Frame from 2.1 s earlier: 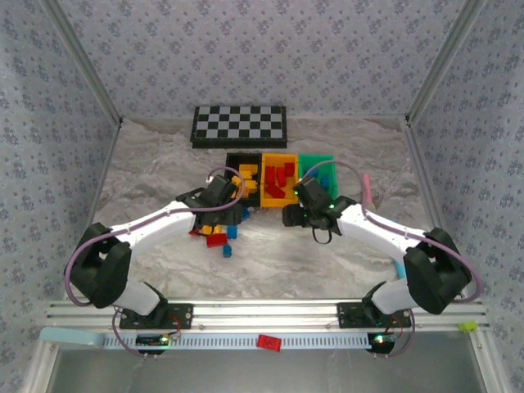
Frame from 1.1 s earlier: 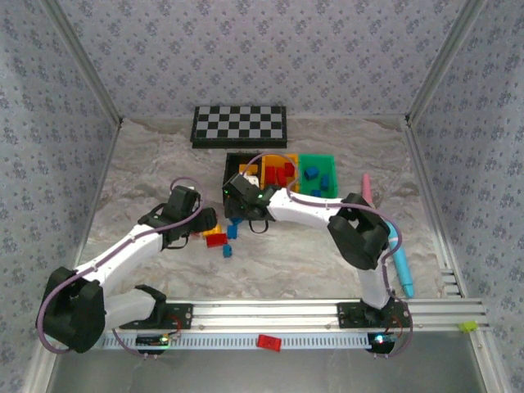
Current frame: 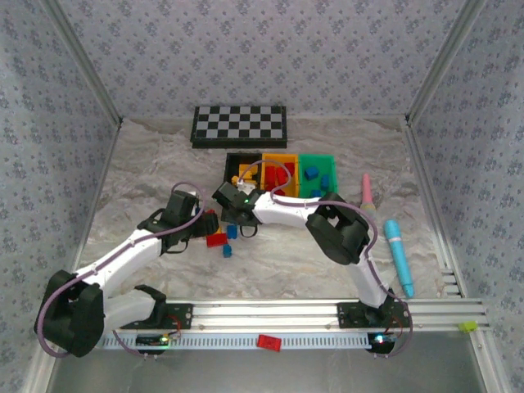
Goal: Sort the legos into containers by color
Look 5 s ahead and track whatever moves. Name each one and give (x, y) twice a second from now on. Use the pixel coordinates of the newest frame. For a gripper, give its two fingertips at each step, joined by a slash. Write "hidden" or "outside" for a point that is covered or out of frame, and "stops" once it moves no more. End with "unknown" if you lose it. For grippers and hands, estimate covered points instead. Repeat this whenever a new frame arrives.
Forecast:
long blue lego brick: hidden hidden hidden (294, 197) (303, 188) (311, 179) (311, 179) (311, 179) hidden hidden hidden
blue lego brick: (232, 232) (241, 248) (250, 264) (255, 273) (255, 273) (255, 273) hidden hidden hidden hidden hidden
robot's left gripper: (192, 226)/(213, 222) (192, 226)/(213, 222) (193, 226)/(214, 223) (197, 228)/(217, 225) (203, 232)/(223, 231) (205, 237)/(225, 235) (203, 236)/(224, 234) (203, 236)/(224, 234) (208, 242)/(229, 241) (207, 242)/(228, 242) (212, 247)/(232, 249)
robot's right gripper: (230, 214)/(248, 217) (233, 216)/(239, 217) (245, 216)/(250, 217) (312, 174)/(319, 176) (305, 172)/(320, 175) (259, 249)/(274, 241) (251, 280)/(264, 267) (258, 263)/(266, 257) (299, 187)/(314, 187) (299, 183)/(316, 184) (298, 194)/(316, 194)

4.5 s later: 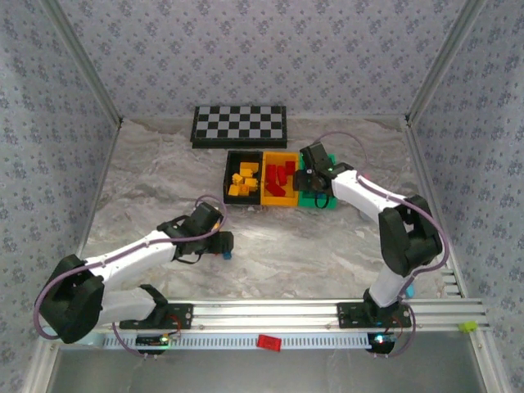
small blue lego brick: (227, 254) hidden hidden hidden hidden hidden hidden hidden (323, 177) stops
robot's left gripper: (207, 242)/(228, 242) (211, 247)/(231, 249) (221, 249)/(239, 252) (229, 249)/(235, 250) (256, 214)/(262, 215) (303, 178)/(308, 179) (305, 168)/(322, 174) (260, 170)/(280, 176) (199, 208)/(219, 208) (176, 219)/(195, 214) (170, 225)/(189, 218)
robot's right gripper: (299, 183)/(316, 183) (298, 194)/(316, 194) (301, 201)/(319, 201) (304, 203)/(322, 203) (319, 201)/(336, 203) (334, 208)/(351, 211) (333, 212)/(351, 215) (318, 218)/(336, 220) (283, 225)/(300, 222) (212, 233)/(228, 217) (216, 247)/(227, 230)

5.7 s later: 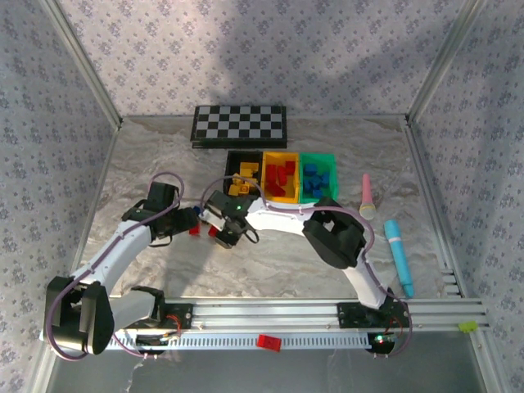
long red lego brick: (217, 232) (269, 181) (281, 172) (294, 164) (280, 177) stops
small red lego brick: (194, 228) (195, 229) (195, 229) (195, 229) hidden (194, 228) (194, 228) hidden hidden (282, 188) (282, 188)
robot's left gripper: (173, 227)/(191, 220) (176, 231)/(194, 224) (178, 231)/(196, 225) (179, 233)/(197, 226) (183, 233)/(202, 227) (188, 228)/(203, 224) (191, 223)/(198, 222) (235, 182)/(242, 182) (268, 166)/(281, 168) (251, 174)/(270, 177) (211, 195)/(230, 196)
robot's right gripper: (224, 241)/(229, 234) (268, 197)/(275, 193) (306, 179)/(315, 179) (293, 174)/(302, 174) (268, 172)/(288, 169) (272, 183)/(292, 179) (281, 188)/(302, 184) (293, 199)/(314, 196) (296, 215)/(317, 211) (286, 246)/(306, 237) (284, 250)/(304, 241)

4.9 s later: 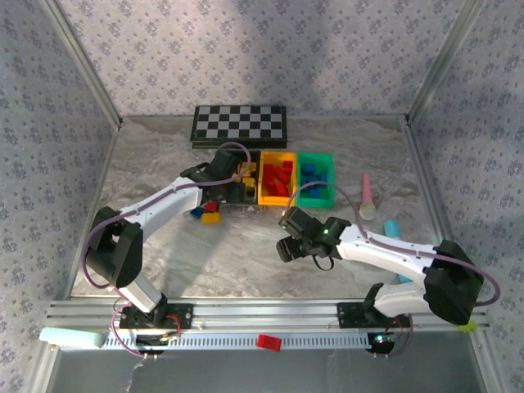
square red lego brick: (211, 207) (211, 207) (212, 206) (213, 205) hidden hidden hidden (277, 174) stops
robot's left gripper: (219, 192)/(239, 194) (198, 202)/(217, 201) (205, 204)/(219, 204) (208, 203)/(219, 203) (227, 181)/(238, 182) (260, 161)/(271, 163) (265, 158)/(285, 163) (207, 180)/(229, 180) (165, 202)/(186, 195) (161, 210)/(181, 201) (164, 213)/(184, 203)
robot's right gripper: (284, 250)/(304, 241) (283, 247)/(303, 239) (284, 245)/(304, 238) (287, 242)/(308, 235) (304, 236)/(326, 234) (310, 237)/(331, 236) (306, 238)/(327, 237) (257, 230)/(277, 221) (211, 221)/(225, 205) (206, 226)/(217, 210) (211, 222)/(217, 214)

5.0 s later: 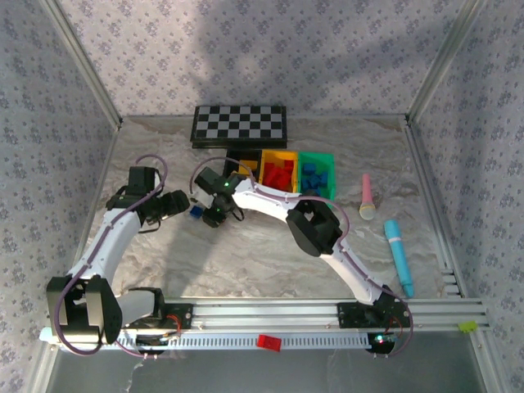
dark blue square lego brick: (196, 212) (196, 212) (196, 212) hidden (196, 212) hidden hidden hidden hidden hidden (316, 182)
yellow lego brick: hidden (219, 200) (241, 173) hidden (247, 162) (248, 162) (248, 162) hidden (248, 162) (248, 162) hidden
robot's left gripper: (164, 213)/(184, 203) (164, 213)/(184, 204) (179, 220)/(198, 212) (183, 218)/(203, 211) (188, 209)/(203, 206) (191, 214)/(206, 212) (199, 214)/(207, 213) (263, 177)/(272, 179) (309, 165)/(316, 167) (300, 171)/(317, 176) (226, 179)/(249, 182)
robot's right gripper: (211, 222)/(217, 214) (218, 222)/(222, 216) (230, 166)/(244, 160) (243, 192)/(257, 183) (258, 201)/(274, 192) (267, 201)/(283, 193) (278, 202)/(295, 195) (319, 199)/(338, 199) (341, 207)/(359, 211) (339, 212)/(357, 215) (349, 192)/(378, 198)

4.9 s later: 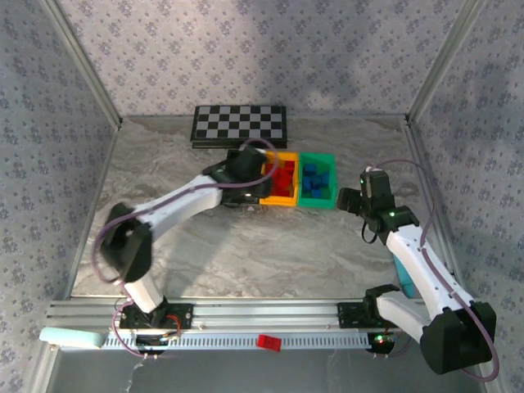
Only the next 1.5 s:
robot's left gripper: (244, 180)/(265, 185) (145, 200)/(174, 190) (138, 205)/(166, 199) (146, 190)/(173, 186)
robot's right gripper: (345, 196)/(371, 202) (361, 190)/(390, 197) (354, 185)/(382, 188) (350, 186)/(378, 187)

